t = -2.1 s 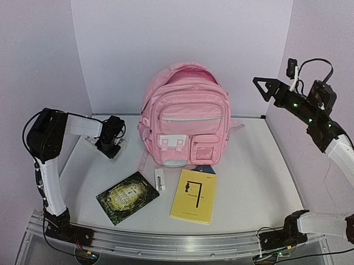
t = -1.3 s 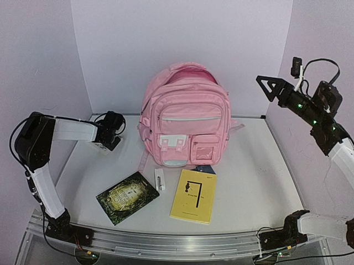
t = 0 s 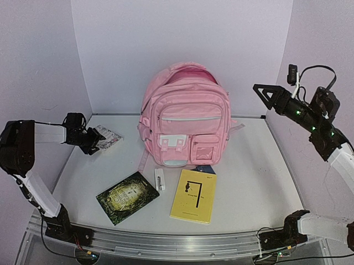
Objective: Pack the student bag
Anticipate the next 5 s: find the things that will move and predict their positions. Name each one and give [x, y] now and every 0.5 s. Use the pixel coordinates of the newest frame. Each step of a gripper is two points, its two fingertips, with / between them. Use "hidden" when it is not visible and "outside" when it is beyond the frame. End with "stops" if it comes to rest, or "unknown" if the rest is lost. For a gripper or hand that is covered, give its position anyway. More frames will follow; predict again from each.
robot's left gripper: [98, 148]/[105, 138] [99, 152]/[105, 142] [100, 152]/[105, 143] [101, 147]/[106, 138] [101, 144]/[105, 136] [102, 141]/[105, 134] [103, 143]/[105, 141] [105, 141]/[105, 141] [103, 148]/[103, 148] [94, 131]/[102, 123] [87, 133]/[100, 128]

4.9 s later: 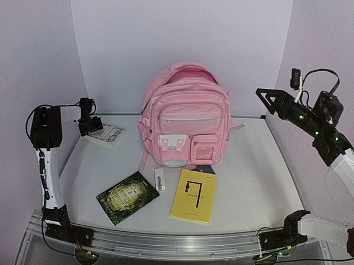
white floral book: [105, 135] [105, 135] [105, 135] [105, 135] [105, 137] [106, 144] [113, 158] [118, 168] stops
dark green book: [128, 198] [128, 198] [128, 198] [128, 198] [128, 198] [128, 198] [130, 201] [132, 203] stops
robot's left gripper: [87, 134]/[100, 129] [89, 128]/[102, 125] [90, 128]/[103, 125] [91, 127]/[105, 124] [94, 128]/[106, 126] [95, 134]/[105, 133] [103, 148]/[114, 146] [106, 153]/[118, 149] [99, 160]/[112, 152] [98, 163]/[111, 156] [98, 163]/[110, 157]
robot's right gripper: [258, 91]/[266, 95] [257, 91]/[266, 95] [257, 91]/[266, 95] [260, 91]/[268, 95] [260, 91]/[268, 95] [262, 92]/[270, 96] [260, 98]/[268, 101] [207, 133]/[222, 129] [148, 162]/[163, 163] [133, 172]/[144, 178] [125, 176]/[135, 182]

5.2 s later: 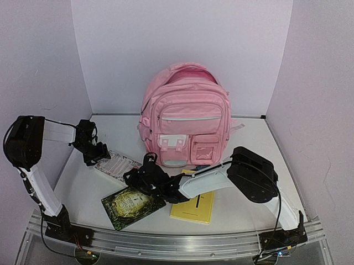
white floral book: [119, 168] [118, 167] [119, 166] [117, 166] [115, 164] [116, 153] [143, 157] [143, 161] [143, 162] [141, 164] [139, 165]
robot's left gripper: [98, 163]/[110, 158] [99, 162]/[109, 157] [102, 156]/[110, 151] [103, 158]/[109, 154] [92, 157]/[106, 149] [82, 140]/[99, 133] [108, 140]/[116, 138] [125, 150]/[126, 147] [129, 156]/[127, 152] [129, 156]/[128, 155] [127, 158]/[126, 157]
robot's right gripper: [125, 176]/[135, 182] [125, 175]/[133, 179] [125, 174]/[132, 179] [129, 176]/[130, 177] [125, 169]/[126, 170] [125, 158]/[126, 158] [156, 155]/[156, 154] [164, 150]/[164, 149] [164, 150]/[164, 150] [170, 145]/[177, 140] [162, 138]/[170, 132]

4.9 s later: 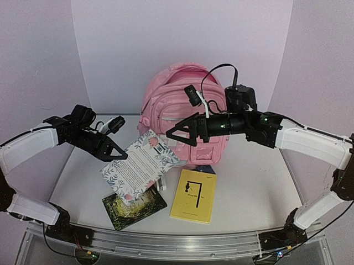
white floral book: [139, 166] [137, 162] [142, 152] [169, 104] [195, 56] [204, 50] [200, 60] [194, 70] [191, 80] [192, 87] hidden
robot's left gripper: [128, 158]/[127, 157] [126, 153]/[125, 152] [127, 149]/[125, 148] [130, 110]/[136, 110] [153, 83]/[162, 86] [169, 90]/[176, 97] [168, 104]/[169, 106] [165, 108]/[166, 110] stops
robot's right gripper: [168, 134]/[176, 128] [158, 153]/[164, 149] [157, 145]/[158, 145] [182, 84]/[185, 84] [218, 34]/[222, 34] [219, 48]/[224, 47] [220, 56]/[223, 54] [209, 67]/[211, 65] [203, 75]/[206, 72] [205, 80]/[207, 77] [203, 91]/[207, 82]

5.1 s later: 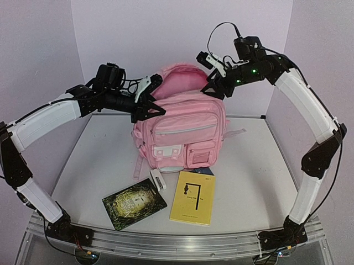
robot's left gripper: [163, 109]/[164, 113] [160, 107]/[163, 113] [143, 107]/[150, 112] [139, 104]/[146, 106] [122, 107]/[131, 103] [124, 122]/[129, 120] [131, 122]/[136, 122] [137, 125]/[139, 125] [136, 122]/[136, 122] [135, 112]/[135, 112] [128, 121]/[135, 121]
robot's right gripper: [202, 92]/[207, 81] [203, 83]/[217, 66] [219, 70]/[240, 64] [235, 76]/[256, 82] [241, 98]/[258, 109] [239, 95]/[254, 107] [238, 98]/[253, 110] [238, 101]/[253, 112] [238, 102]/[253, 114] [238, 106]/[253, 117] [232, 109]/[240, 123]

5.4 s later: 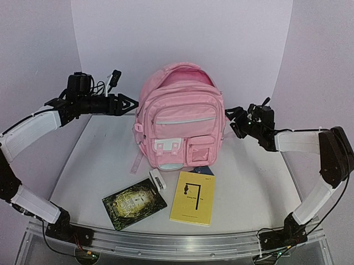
robot's left gripper: [130, 104]/[138, 105] [142, 96]/[153, 101] [144, 96]/[152, 100] [145, 98]/[151, 101] [144, 100]/[150, 102] stops
robot's right gripper: [226, 111]/[231, 124] [225, 109]/[227, 118] [224, 113]/[224, 113] [234, 101]/[235, 107] [223, 117]/[225, 124] [224, 118]/[226, 125] [226, 117]/[227, 124] [229, 119]/[229, 126] [228, 118]/[229, 126] [224, 119]/[225, 126] [224, 120]/[224, 120]

